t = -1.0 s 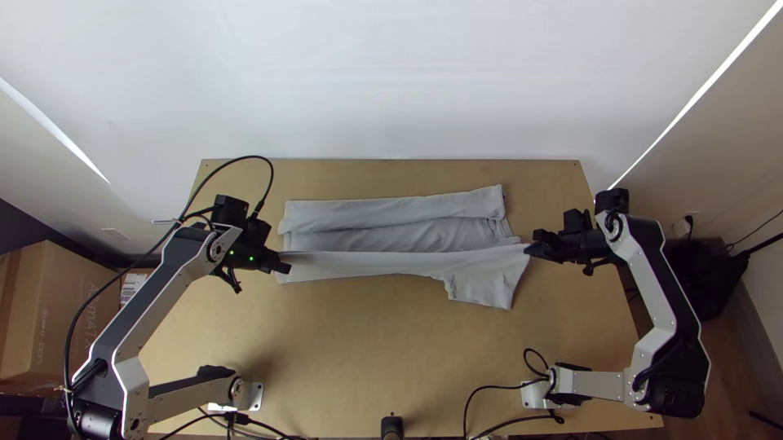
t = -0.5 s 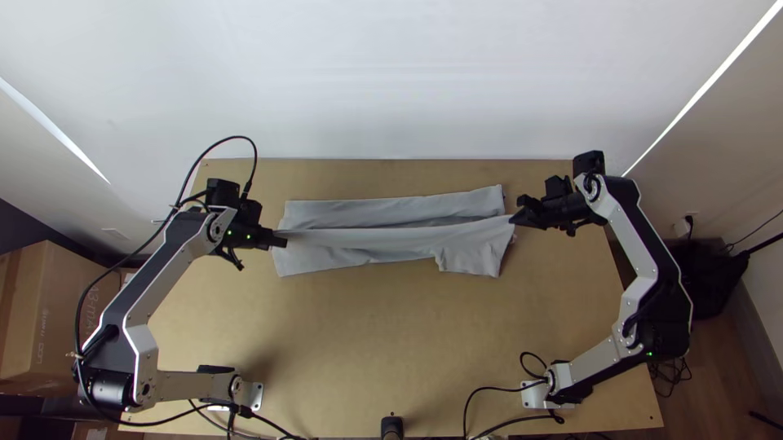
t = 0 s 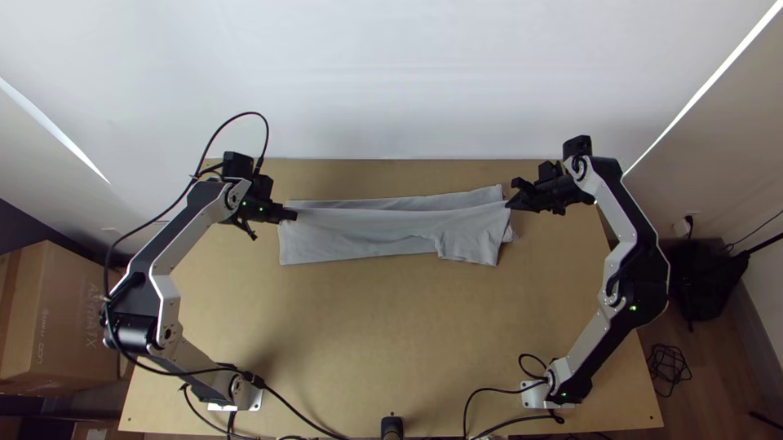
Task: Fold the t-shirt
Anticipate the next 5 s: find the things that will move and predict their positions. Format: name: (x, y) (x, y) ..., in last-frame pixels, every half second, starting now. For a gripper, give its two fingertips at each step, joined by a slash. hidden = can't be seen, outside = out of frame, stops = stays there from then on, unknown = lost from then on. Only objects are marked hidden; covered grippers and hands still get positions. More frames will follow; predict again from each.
grey t-shirt: (398, 229) (399, 224) (399, 224) (399, 224) (399, 224) (387, 226) (337, 233) (357, 228) (382, 222) (390, 223) (395, 224)
robot's left gripper: (269, 215)/(298, 220) (278, 198)/(306, 203) (271, 212)/(299, 214) (272, 222)/(298, 222) (286, 227)/(311, 227) (280, 234)/(304, 232) (223, 244)/(248, 237) (286, 207)/(313, 208) (349, 192)/(376, 197) (395, 197)/(421, 205) (438, 201)/(464, 213)
robot's right gripper: (505, 204)/(505, 204) (490, 184)/(511, 196) (510, 169)/(534, 183) (509, 161)/(525, 181) (514, 156)/(530, 177) (513, 166)/(529, 187) (506, 180)/(522, 200) (503, 182)/(520, 201) (513, 187)/(529, 208) (512, 195)/(530, 215) (484, 216)/(505, 231)

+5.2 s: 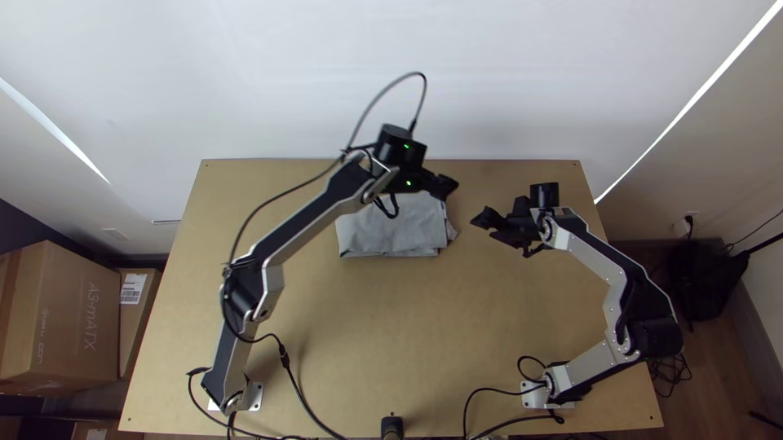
grey t-shirt: (395, 224) (395, 224) (395, 224) (410, 220) (488, 207) (538, 200) (548, 200) stops
robot's left gripper: (434, 175)/(462, 187) (352, 130)/(384, 137) (262, 148)/(296, 149) (228, 180)/(262, 178) (228, 191)/(262, 188) (223, 194)/(257, 190) (203, 193)/(237, 187) (174, 187)/(214, 179) (172, 203)/(213, 196) (193, 235)/(231, 230) (225, 265)/(260, 267)
robot's right gripper: (469, 219)/(490, 232) (444, 196)/(465, 207) (419, 199)/(440, 208) (429, 196)/(450, 207) (518, 185)/(533, 203) (585, 196)/(600, 218) (673, 158)/(705, 179) (721, 122)/(781, 139) (656, 158)/(726, 166) (549, 237)/(607, 228) (510, 267)/(550, 255)

